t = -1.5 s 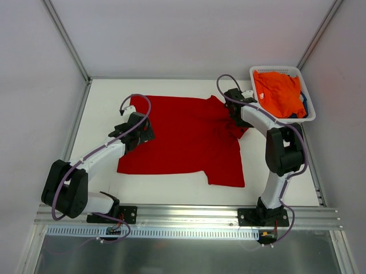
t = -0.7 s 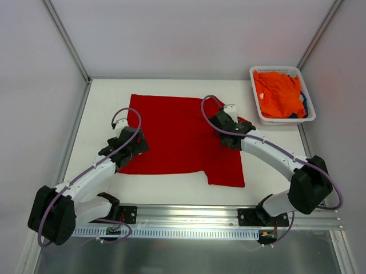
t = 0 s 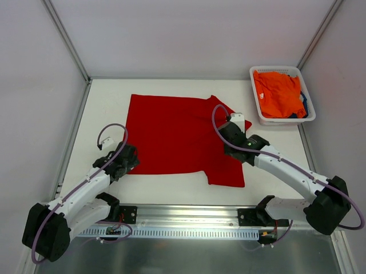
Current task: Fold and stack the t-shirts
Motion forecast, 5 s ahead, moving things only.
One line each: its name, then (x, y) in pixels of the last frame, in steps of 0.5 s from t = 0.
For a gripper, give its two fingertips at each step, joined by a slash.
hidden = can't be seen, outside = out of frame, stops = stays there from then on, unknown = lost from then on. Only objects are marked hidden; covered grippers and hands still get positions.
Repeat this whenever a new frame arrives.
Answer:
robot's left gripper: (116, 173)/(133, 162) (115, 175)/(131, 163) (120, 172)/(128, 165) (121, 174)/(127, 168) (120, 175)/(126, 169) (122, 171)/(123, 170) (119, 175)/(125, 170) (120, 176)/(125, 171) (120, 173)/(126, 167) (120, 173)/(126, 168) (124, 172)/(125, 171)
robot's right gripper: (230, 148)/(238, 147) (230, 149)/(238, 149) (231, 149)/(239, 149) (231, 150)/(239, 150) (231, 155)/(238, 154) (231, 155)/(238, 155) (231, 157)/(239, 157) stops

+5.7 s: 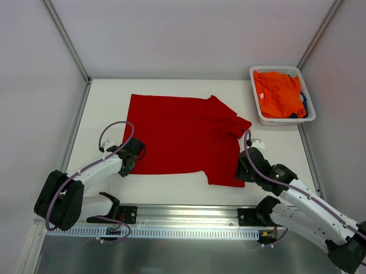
red t-shirt: (184, 138) (184, 138) (184, 138) (184, 138) (184, 138) (184, 138) (184, 138) (184, 138) (184, 137) (184, 133) (183, 128)
robot's left gripper: (125, 171)/(125, 170) (125, 171)/(125, 170) (125, 171)/(125, 171) (125, 171)/(125, 171) (125, 171)/(125, 170) (125, 171)/(125, 171) (125, 171)/(125, 170) (125, 168)/(125, 168) (125, 161)/(126, 161) (123, 155)/(124, 154) (120, 149)/(120, 149)
robot's right gripper: (236, 172)/(244, 173) (240, 182)/(248, 184) (238, 184)/(246, 186) (236, 182)/(243, 184) (239, 184)/(246, 187) (239, 185)/(246, 187) (241, 184)/(242, 184) (242, 173)/(242, 173) (245, 167)/(245, 167) (248, 160)/(248, 160) (250, 148)/(250, 148)

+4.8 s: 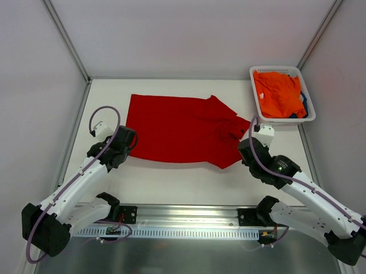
red t-shirt: (184, 131) (183, 125) (182, 124) (182, 124) (182, 123) (182, 123) (182, 123) (182, 123) (182, 123) (183, 124) (184, 130)
robot's left gripper: (122, 150)/(122, 150) (118, 144)/(119, 143) (123, 132)/(123, 132) (125, 129)/(126, 128) (127, 125)/(127, 125) (126, 125)/(133, 120) (120, 127)/(135, 117) (120, 137)/(135, 126) (124, 141)/(139, 131) (125, 142)/(140, 132) (125, 147)/(140, 137)
robot's right gripper: (250, 153)/(250, 153) (251, 143)/(251, 143) (255, 137)/(255, 137) (251, 131)/(251, 131) (246, 126)/(246, 126) (242, 126)/(246, 126) (240, 122)/(247, 122) (237, 129)/(237, 129) (232, 141)/(232, 141) (226, 147)/(226, 147) (225, 151)/(225, 151)

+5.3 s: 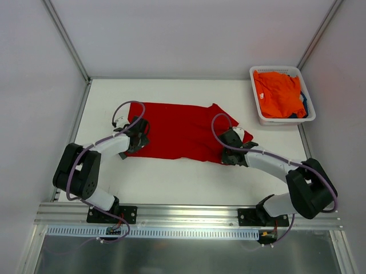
robot's left gripper: (126, 154)/(142, 144) (122, 156)/(138, 145) (125, 127)/(142, 117) (126, 112)/(142, 104) (125, 105)/(140, 97) (129, 104)/(142, 96) (133, 103)/(141, 98) (136, 103)/(140, 101) (137, 104)/(137, 104) (129, 107)/(129, 106) (127, 108)/(127, 108)
robot's right gripper: (225, 160)/(225, 160) (231, 166)/(231, 166) (230, 139)/(231, 139) (241, 131)/(242, 131) (239, 129)/(241, 129) (236, 128)/(238, 128) (236, 127)/(237, 128) (236, 127)/(237, 127) (234, 130)/(235, 130) (231, 121)/(234, 122) (227, 117)/(231, 119)

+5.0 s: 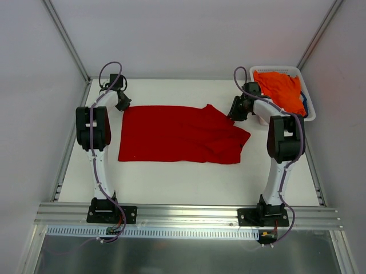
red t-shirt: (182, 135) (182, 135) (182, 135) (182, 135) (182, 135) (182, 135) (183, 135) (183, 138) (183, 143) (182, 146) (181, 147)
robot's left gripper: (127, 108)/(127, 108) (127, 108)/(127, 108) (127, 108)/(127, 108) (127, 108)/(127, 108) (128, 108)/(128, 108) (124, 103)/(125, 103) (122, 107)/(122, 107) (121, 114)/(122, 114) (122, 123)/(122, 122) (123, 131)/(124, 131) (122, 141)/(123, 140)
robot's right gripper: (228, 118)/(231, 119) (224, 110)/(229, 113) (221, 111)/(224, 114) (222, 114)/(222, 114) (224, 113)/(224, 113) (229, 105)/(229, 105) (230, 110)/(230, 110) (230, 117)/(230, 117) (233, 130)/(233, 130) (232, 143)/(232, 143) (231, 153)/(231, 153)

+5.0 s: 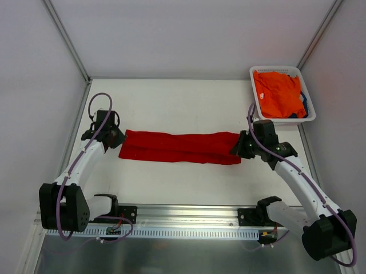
red t-shirt: (181, 147) (183, 149) (184, 151) (185, 152) (185, 152) (185, 152) (185, 152) (185, 150) (186, 146) (187, 142) (189, 138)
robot's left gripper: (123, 140)/(123, 140) (121, 149)/(121, 149) (121, 154)/(121, 154) (117, 155)/(124, 150) (117, 137)/(124, 130) (128, 143)/(136, 138) (133, 145)/(140, 141) (133, 146)/(141, 142) (136, 149)/(143, 145) (142, 155)/(150, 151) (154, 166)/(161, 162)
robot's right gripper: (230, 152)/(230, 152) (235, 160)/(235, 160) (234, 166)/(234, 166) (233, 167)/(236, 169) (229, 149)/(233, 150) (225, 158)/(228, 159) (222, 160)/(225, 160) (221, 155)/(225, 156) (220, 144)/(223, 145) (217, 132)/(220, 132) (211, 117)/(214, 118)

